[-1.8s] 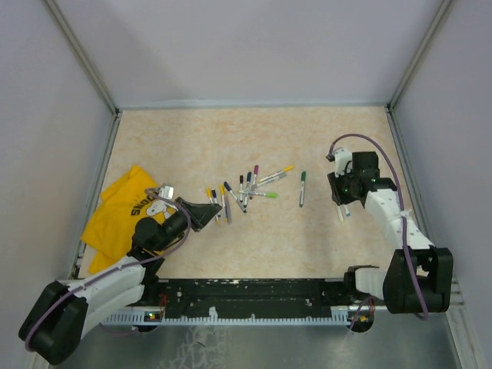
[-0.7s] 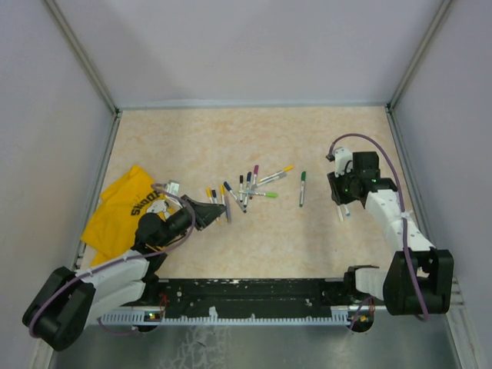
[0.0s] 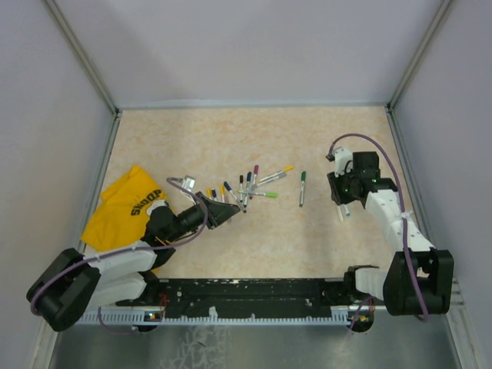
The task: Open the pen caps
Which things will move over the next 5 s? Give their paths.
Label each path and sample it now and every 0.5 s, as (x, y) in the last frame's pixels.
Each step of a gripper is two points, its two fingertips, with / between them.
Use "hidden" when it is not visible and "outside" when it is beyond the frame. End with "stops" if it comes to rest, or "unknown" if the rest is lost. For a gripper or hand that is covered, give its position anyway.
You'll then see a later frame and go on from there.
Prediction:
pale peach pen cap: (239, 209) (260, 211) (279, 211) (290, 208) (300, 202) hidden hidden hidden (326, 167) stops
robot's left gripper: (239, 207)/(239, 207) (260, 209)/(260, 209) (279, 209)/(279, 209) (289, 207)/(289, 207) (302, 198)/(302, 198) (325, 175)/(325, 175) (323, 167)/(324, 167) (317, 164)/(324, 163) (301, 147)/(313, 150) (240, 185)/(256, 201) (218, 201)/(234, 214)
robot's right gripper: (333, 198)/(338, 195) (333, 197)/(338, 195) (333, 197)/(339, 194) (333, 196)/(339, 194) (339, 195)/(344, 192) (348, 190)/(354, 188) (349, 189)/(356, 187) (349, 189)/(355, 187) (346, 187)/(352, 185) (333, 186)/(339, 183) (309, 183)/(317, 173)

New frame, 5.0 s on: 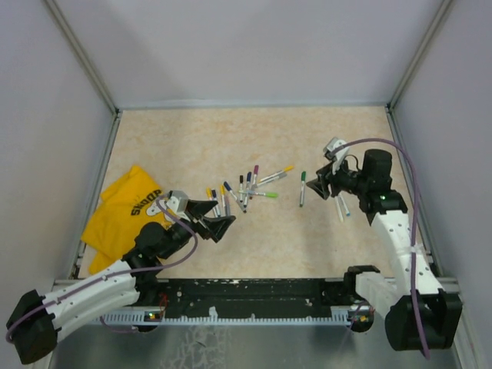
robot's left gripper: (218, 202)/(234, 216) (220, 212)/(234, 222) (221, 213)/(235, 223) (222, 215)/(235, 224) (222, 215)/(235, 224) (223, 216)/(236, 224) stops
robot's right gripper: (307, 183)/(315, 173) (300, 189)/(310, 180) (300, 195)/(312, 189) (300, 190)/(311, 188) (302, 190)/(309, 189) (301, 190)/(308, 188) (302, 190)/(308, 188) (303, 190)/(310, 188) stops

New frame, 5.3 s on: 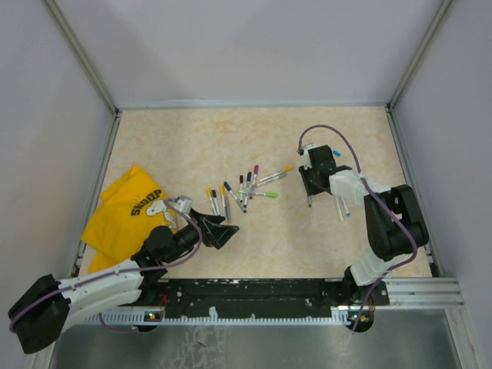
white pen body with green end: (307, 191) (307, 191) (307, 191) (307, 191) (309, 191) (309, 191) (309, 191) (308, 191) (308, 191) (303, 192) (297, 194)
dark green pen cap: hidden hidden hidden hidden hidden hidden (303, 177) (301, 178) (299, 176) (293, 178) (286, 180)
robot's right gripper: (308, 191)/(314, 189) (308, 191)/(315, 189) (308, 191)/(315, 189) (308, 191)/(315, 189) (308, 193)/(314, 190) (308, 193)/(314, 191) (308, 193)/(312, 191) (309, 194)/(310, 193) (309, 192)/(310, 192) (304, 193)/(305, 192) (298, 195)/(298, 195)

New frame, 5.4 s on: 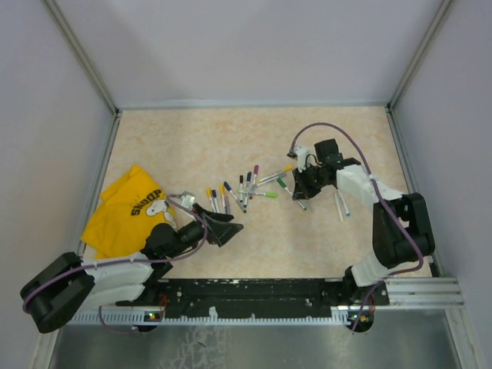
white pen body with green end: (293, 195) (291, 197) (288, 198) (287, 199) (286, 199) (285, 199) (284, 199) stops
dark green pen cap: (281, 182) (278, 184) (275, 185) (274, 186) (273, 186) (272, 186) (271, 186) stops
robot's left gripper: (233, 216)/(242, 225) (235, 216)/(243, 224) (235, 215)/(243, 223) (235, 216)/(243, 223) (235, 217)/(244, 223) (238, 214)/(247, 220) (242, 213)/(251, 219) (244, 213)/(253, 219) (248, 209)/(257, 214) (254, 201)/(263, 205) (260, 186)/(270, 185)
robot's right gripper: (294, 198)/(295, 197) (292, 199)/(292, 199) (289, 200)/(290, 200) (288, 201)/(289, 200) (287, 201)/(288, 201) (286, 201)/(287, 201) (286, 201)/(286, 201) (285, 201)/(285, 201) stops

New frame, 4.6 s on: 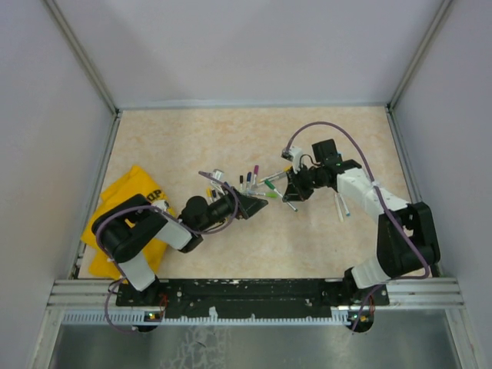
white pen body with green end: (282, 197) (281, 198) (281, 198) (281, 202) (281, 204) (278, 202) (274, 204) (311, 200) (327, 203) (324, 205) (321, 207)
dark green pen cap: (269, 184) (268, 184) (270, 184) (271, 186) (271, 188) (264, 179) (232, 137) (221, 163) (216, 186) (218, 194) (231, 205)
robot's left gripper: (257, 198)/(266, 200) (262, 182)/(271, 180) (271, 181)/(272, 181) (273, 185)/(273, 185) (274, 186)/(274, 186) (271, 183)/(271, 183) (233, 131)/(233, 131) (218, 161)/(218, 161) (219, 187)/(219, 187) (221, 194)/(221, 194) (232, 204)/(232, 204)
robot's right gripper: (283, 199)/(284, 198) (282, 199)/(282, 199) (281, 200)/(282, 199) (276, 205)/(282, 197) (275, 204)/(278, 201) (276, 205)/(276, 204) (271, 208)/(272, 207) (312, 204)/(313, 203) (327, 206)/(329, 205) (326, 207)/(330, 204) (323, 200)/(328, 197)

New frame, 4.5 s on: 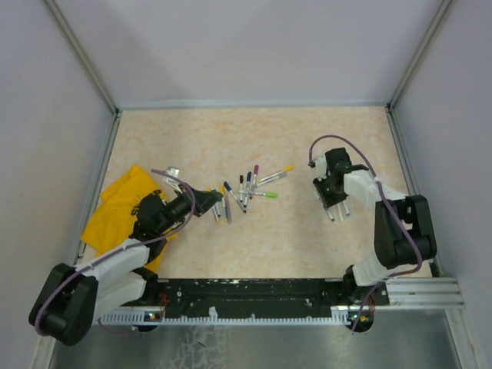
dark green pen cap: (218, 194) (231, 206) (259, 211) (288, 203) hidden (314, 182) (314, 182) (314, 182) hidden hidden hidden
robot's left gripper: (221, 194)/(221, 194) (233, 205)/(233, 205) (261, 211)/(261, 211) (290, 204)/(290, 204) (304, 188)/(304, 188) (304, 177)/(310, 176) (283, 177)/(293, 178) (255, 150)/(272, 164) (279, 139)/(297, 146) (262, 143)/(283, 151) (217, 170)/(242, 180)
robot's right gripper: (326, 206)/(330, 204) (323, 199)/(328, 197) (322, 192)/(326, 189) (324, 190)/(328, 188) (326, 187)/(330, 184) (327, 186)/(331, 184) (326, 185)/(330, 183) (313, 184)/(316, 181) (305, 191)/(308, 187) (304, 193)/(306, 188) (287, 200)/(289, 193)

